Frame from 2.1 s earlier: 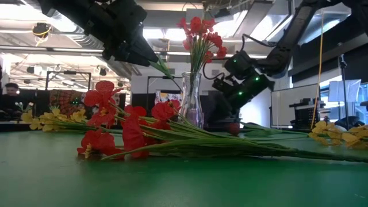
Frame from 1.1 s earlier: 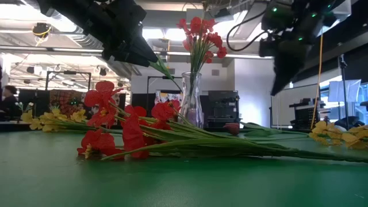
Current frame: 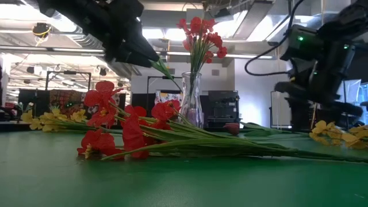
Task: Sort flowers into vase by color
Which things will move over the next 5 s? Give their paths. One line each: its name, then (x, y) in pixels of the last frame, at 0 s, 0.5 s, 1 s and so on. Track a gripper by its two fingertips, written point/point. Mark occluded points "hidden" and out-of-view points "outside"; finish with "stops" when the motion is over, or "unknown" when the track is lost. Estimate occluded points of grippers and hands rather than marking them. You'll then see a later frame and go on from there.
white and blue tulip: (276, 135) (276, 135) (281, 135) (278, 110) (264, 62) (242, 35) (223, 40) (212, 44) (206, 48) (205, 50) (204, 51)
dark red tulip: (259, 130) (259, 130) (256, 130) (252, 130) (249, 130) stops
robot's left gripper: (151, 65)/(157, 60) (150, 62)/(153, 56) (143, 63)/(143, 57) (136, 62)/(134, 57) (137, 61)/(136, 57) (134, 13)/outside (135, 2)/outside (147, 22)/(145, 11) (147, 35)/(148, 24) stops
robot's right gripper: (292, 131)/(311, 137) (280, 140)/(302, 146) (285, 140)/(297, 144) (286, 130)/(287, 131) (263, 67)/(263, 67) (238, 32)/(238, 32) (223, 40)/(223, 40) (206, 41)/(206, 41) (203, 45)/(203, 45) (201, 51)/(201, 51) (201, 50)/(201, 50)

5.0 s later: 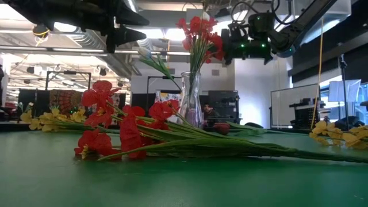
white and blue tulip: (204, 51) (204, 51) (200, 64) (202, 70) (205, 75) (209, 75) (215, 75) (222, 76) stops
yellow flower bunch: (348, 136) (348, 136) (348, 136) (348, 136) (348, 136) (348, 136) (348, 136) (348, 136) (348, 136) (348, 136) (338, 127)
robot's left gripper: (147, 35)/(149, 24) (147, 35)/(149, 24) (146, 36)/(149, 24) (146, 37)/(148, 26) (146, 38)/(148, 27) (146, 38)/(148, 27) (143, 48)/(146, 37) (143, 48)/(146, 37) (141, 55)/(144, 45) (140, 50)/(142, 38) (139, 46)/(139, 33)
robot's right gripper: (201, 50)/(201, 50) (201, 50)/(201, 50) (199, 67)/(199, 67) (200, 67)/(202, 69) (220, 47)/(222, 50) (241, 42)/(241, 49) (285, 65)/(285, 75) (363, 64)/outside outside outside outside

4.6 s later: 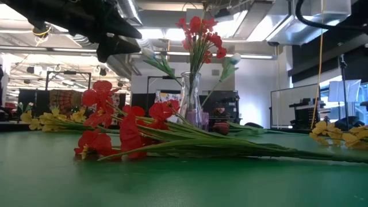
yellow flower bunch: (348, 136) (335, 124) (318, 93) (293, 22) (266, 12) (221, 5) (214, 22) (207, 39) (202, 48) (200, 40) (198, 40)
robot's left gripper: (140, 49)/(141, 37) (139, 46)/(139, 33) (139, 45)/(139, 31) (141, 40)/(142, 26) (142, 37)/(144, 23) (143, 36)/(144, 23) (142, 41)/(145, 30) (142, 43)/(146, 33) stops
robot's right gripper: outside outside (362, 104)/(364, 105) (285, 27)/(286, 27) (270, 33)/(271, 33) (217, 1)/(218, 1) (219, 21)/(219, 22) (202, 57)/(202, 57) (196, 70)/(196, 70) (195, 62)/(195, 62) (196, 62)/(196, 62)

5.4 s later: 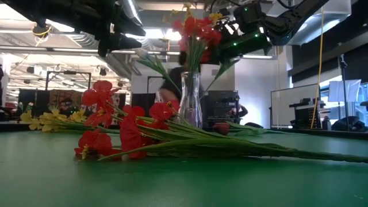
white and blue tulip: (161, 71) (157, 71) (156, 71) (153, 72) (155, 72) (158, 72) (161, 72) (164, 74) (164, 74) (166, 74) (173, 75)
white and blue tulip: (222, 71) (219, 76) (218, 75) (217, 77) (218, 79) (221, 80) (222, 83) (223, 86) (224, 87) (225, 87) (226, 81)
yellow flower bunch: (195, 40) (193, 51) (193, 51) (194, 53) (193, 57) (192, 61) (193, 65) (194, 69) stops
robot's right gripper: (195, 62)/(195, 62) (188, 73)/(188, 73) (188, 69)/(188, 69) (185, 70)/(186, 71) (184, 77)/(184, 77) (185, 79)/(185, 79) (191, 86)/(191, 86) (193, 90)/(193, 90) (193, 93)/(193, 93) (193, 93)/(193, 93) (196, 80)/(198, 81)

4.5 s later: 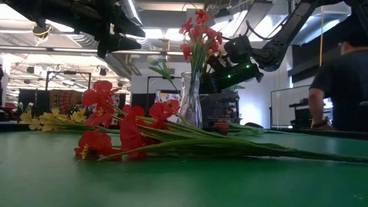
white and blue tulip: (166, 74) (173, 75) (184, 77) hidden hidden hidden hidden hidden hidden hidden hidden
white and blue tulip: (225, 87) (226, 81) (231, 79) (235, 74) (244, 61) (253, 50) (256, 59) (275, 83) (281, 90) (277, 87) (269, 75)
yellow flower bunch: (198, 70) (197, 69) (186, 73) (180, 76) stops
small purple glass vase: (192, 119) (195, 119) (198, 119) (203, 119) stops
robot's right gripper: (193, 93)/(193, 93) (196, 80)/(198, 81) (197, 85)/(201, 86) (205, 68)/(210, 72) (216, 53)/(221, 56) (220, 33)/(224, 39) (222, 26)/(222, 40) (233, 67)/(235, 80) (235, 71)/(235, 75) (236, 66)/(235, 75) (240, 14)/(228, 43)

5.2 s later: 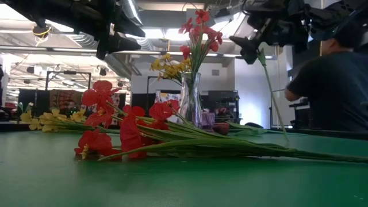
white and blue tulip: (266, 69) hidden hidden hidden hidden hidden hidden hidden (225, 3) (223, 9) (220, 16)
robot's left gripper: (141, 47)/(145, 36) (141, 42)/(145, 29) (172, 19)/(176, 3) outside outside outside outside outside outside outside outside
robot's right gripper: (244, 11)/(230, 38) outside/(251, 0) outside outside outside outside outside outside outside outside outside

